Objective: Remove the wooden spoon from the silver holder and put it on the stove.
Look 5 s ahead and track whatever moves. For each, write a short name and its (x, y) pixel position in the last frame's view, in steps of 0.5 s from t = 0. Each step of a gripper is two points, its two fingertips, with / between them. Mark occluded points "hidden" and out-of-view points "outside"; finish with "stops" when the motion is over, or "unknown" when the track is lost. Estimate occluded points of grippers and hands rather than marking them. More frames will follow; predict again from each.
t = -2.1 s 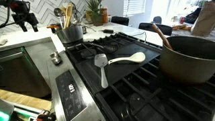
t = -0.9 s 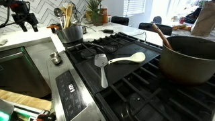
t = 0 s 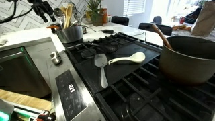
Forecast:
light wooden spoon: (67, 22) (67, 22) (67, 22) (67, 22) (67, 22) (67, 22) (67, 22) (68, 22) (68, 21) (68, 17) (67, 14)
gripper: (55, 21)/(48, 22) (58, 21)/(51, 22) (62, 20)/(56, 19) (68, 21)/(62, 19) (69, 23)/(66, 22) (70, 23)/(67, 22) (70, 22)/(66, 20) (70, 22)/(67, 21) (70, 23)/(68, 22) (70, 21)/(68, 20) (68, 12)/(66, 11)

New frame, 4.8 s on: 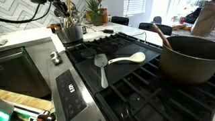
light wooden spoon: (68, 15) (66, 12) (65, 10) (62, 8) (53, 11) (59, 19) (73, 35) (75, 36) (76, 44) (85, 54) (94, 67)
gripper: (69, 16)/(67, 15) (67, 7)/(65, 6) outside outside outside (63, 15)/(62, 13) (74, 38)/(75, 35) (75, 39)/(76, 35) (76, 47)/(77, 43) (83, 57)/(85, 53) (92, 69)/(95, 66)

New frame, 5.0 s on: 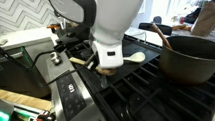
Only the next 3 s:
gripper: (92, 69)/(95, 66) (96, 71)/(103, 64) (94, 61)/(101, 49) (87, 39)/(88, 30) (71, 20)/(69, 15) outside outside

